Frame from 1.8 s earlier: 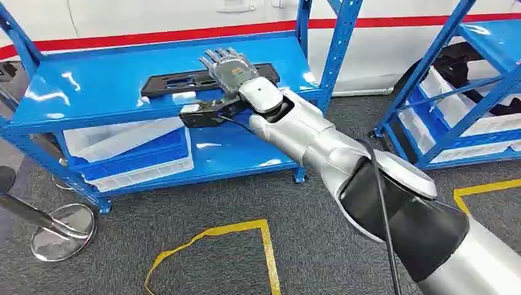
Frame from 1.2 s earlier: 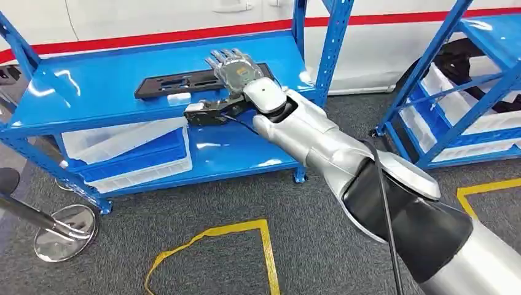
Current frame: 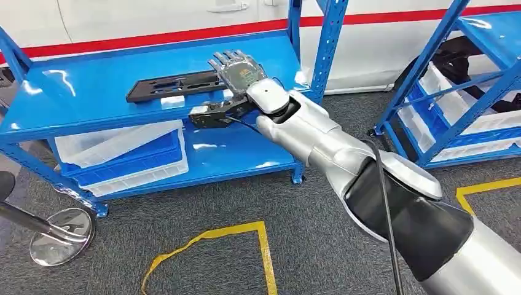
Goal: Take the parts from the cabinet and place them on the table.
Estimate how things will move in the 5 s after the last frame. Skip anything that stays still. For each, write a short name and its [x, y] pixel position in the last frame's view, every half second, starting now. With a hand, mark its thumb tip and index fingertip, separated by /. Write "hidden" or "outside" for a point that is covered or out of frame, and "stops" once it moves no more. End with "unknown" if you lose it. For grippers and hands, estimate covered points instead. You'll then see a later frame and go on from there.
black plastic license plate holder: [196, 84] [205, 86] [194, 90] [206, 90] [219, 90] [231, 90] [224, 92] [231, 96] [225, 101] [233, 105] [235, 109]
five-fingered robot hand: [219, 79]/[208, 61] [220, 78]/[209, 60] [225, 78]/[214, 60] [210, 85]/[198, 67] [204, 88]/[191, 70] [199, 91]/[184, 73] [201, 92]/[186, 74] [201, 92]/[185, 74] [204, 94]/[190, 76] [209, 105]/[195, 89] [216, 119]/[203, 106]

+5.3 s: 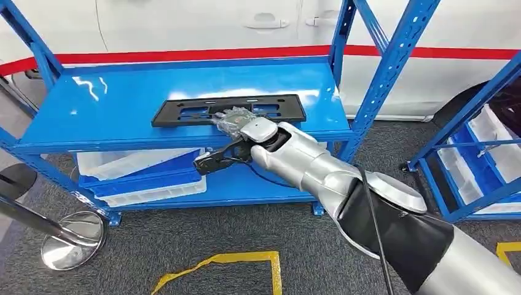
black plastic license plate holder: [230, 110] [242, 112] [241, 113] [237, 114] [235, 116] [239, 119] [237, 121] [231, 122] [223, 124] [231, 126] [224, 128]
five-fingered robot hand: [223, 129]/[211, 120] [225, 130]/[212, 121] [222, 120]/[208, 106] [224, 115]/[210, 98] [228, 119]/[216, 103] [229, 123]/[216, 109] [231, 123]/[219, 108] [233, 123]/[221, 108] [234, 125]/[222, 110] [234, 128]/[222, 114] [235, 128]/[223, 114]

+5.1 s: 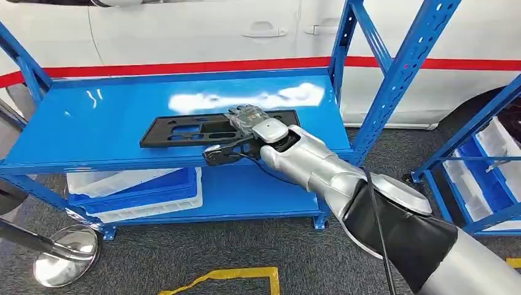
black plastic license plate holder: [221, 129] [237, 129] [227, 132] [238, 133] [228, 136] [230, 137] [233, 138] [235, 139] [232, 138] [204, 125] [109, 87]
five-fingered robot hand: [235, 128]/[224, 114] [234, 129]/[222, 116] [236, 128]/[224, 115] [234, 131]/[222, 118] [238, 133]/[226, 120] [238, 136]/[227, 123] [239, 139]/[228, 126] [240, 142]/[230, 130] [242, 145]/[236, 134] [221, 134]/[212, 121] [150, 100]/[133, 83]

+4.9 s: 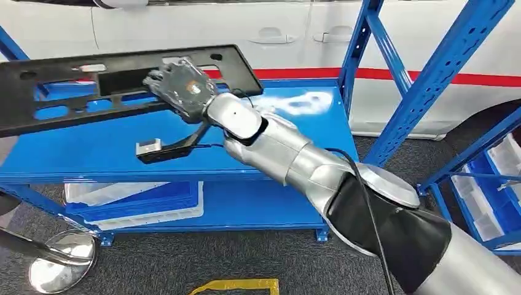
black plastic license plate holder: [116, 89] [84, 77] [52, 66] [38, 70] [36, 82] [36, 87] [38, 90] [35, 91] [36, 92] [39, 95] [42, 97]
five-fingered robot hand: [161, 99]/[145, 82] [104, 102]/[85, 86] [47, 105]/[24, 90] [23, 116]/[0, 103] [20, 130]/[0, 120] [18, 136]/[0, 127] [20, 138]/[0, 129] [16, 140]/[0, 132] [17, 140]/[1, 132] [24, 142]/[5, 133] [30, 144]/[9, 134]

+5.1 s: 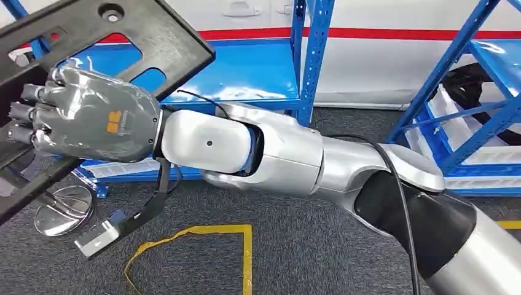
black plastic license plate holder: [42, 98] [50, 101] [57, 104] [65, 111] [76, 108] [80, 105] [83, 104] [85, 102] [94, 93] [104, 59] [112, 10]
five-fingered robot hand: [31, 144]/[10, 134] [40, 144]/[19, 134] [49, 144]/[28, 134] [58, 149]/[38, 138] [71, 147]/[51, 135] [77, 144]/[58, 131] [83, 140]/[64, 127] [88, 136]/[69, 122] [99, 122]/[81, 107] [116, 78]/[99, 63] [133, 24]/[116, 10]

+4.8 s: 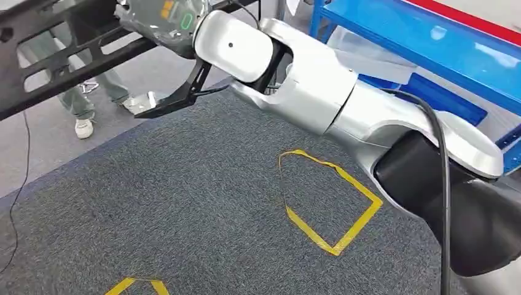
black plastic license plate holder: [110, 16] [114, 2] [106, 0] [102, 0] [110, 0] [108, 2] [106, 3] [107, 2] [105, 2] [112, 2] [116, 2]

